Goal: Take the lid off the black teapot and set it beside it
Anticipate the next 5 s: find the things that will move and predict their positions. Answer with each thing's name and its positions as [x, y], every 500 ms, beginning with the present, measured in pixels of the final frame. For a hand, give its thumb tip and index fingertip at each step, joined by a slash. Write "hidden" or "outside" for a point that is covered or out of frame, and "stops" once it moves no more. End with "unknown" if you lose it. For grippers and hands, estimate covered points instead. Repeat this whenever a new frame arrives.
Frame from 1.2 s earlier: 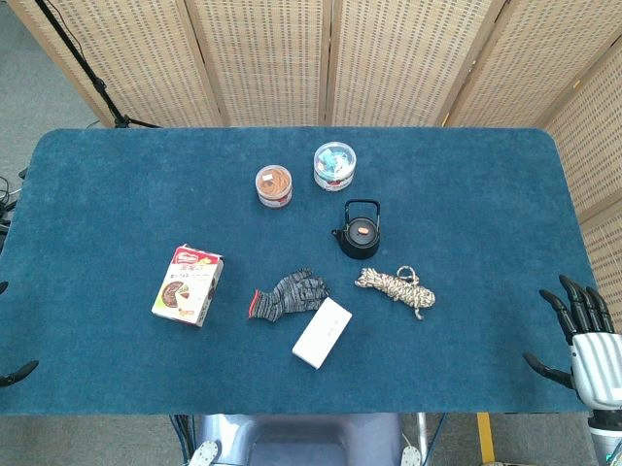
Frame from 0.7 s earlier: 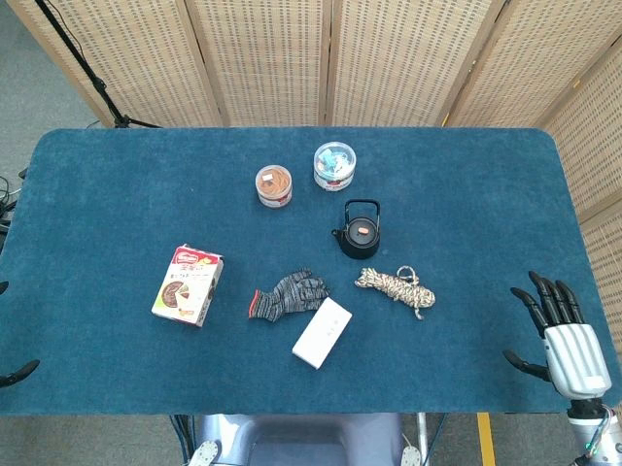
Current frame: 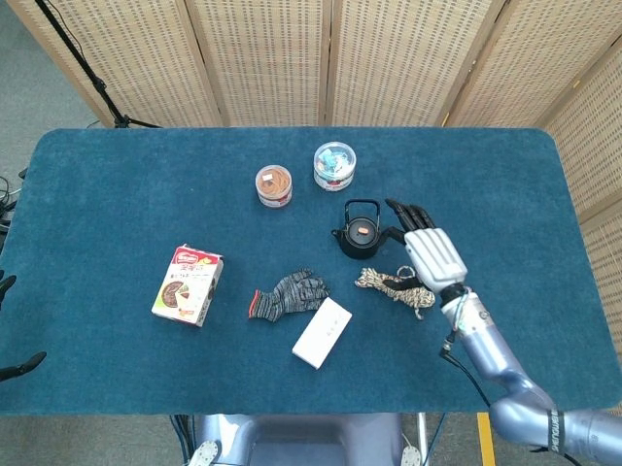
black teapot lid: [362, 231] [362, 231] [362, 231] [362, 231] [362, 231] [362, 231] [361, 230] [360, 228] [372, 230] [405, 237] [406, 251]
left robot hand: [46, 353]/[16, 277] [49, 349]/[20, 273] [49, 349]/[21, 272] [50, 349]/[23, 273] [52, 349]/[25, 273] [52, 350]/[26, 273] [52, 350]/[26, 273] [52, 350]/[26, 274] [53, 353]/[27, 276] [54, 357]/[30, 280] [55, 356]/[32, 279]
right robot hand: [384, 282]/[381, 236] [355, 253]/[353, 218] [355, 242]/[353, 219] [360, 240]/[360, 225] [363, 239]/[365, 226] [363, 238]/[365, 226] [362, 237]/[364, 225] [360, 233]/[362, 222] [373, 234]/[374, 222] [407, 241]/[408, 229] [410, 250]/[408, 220]

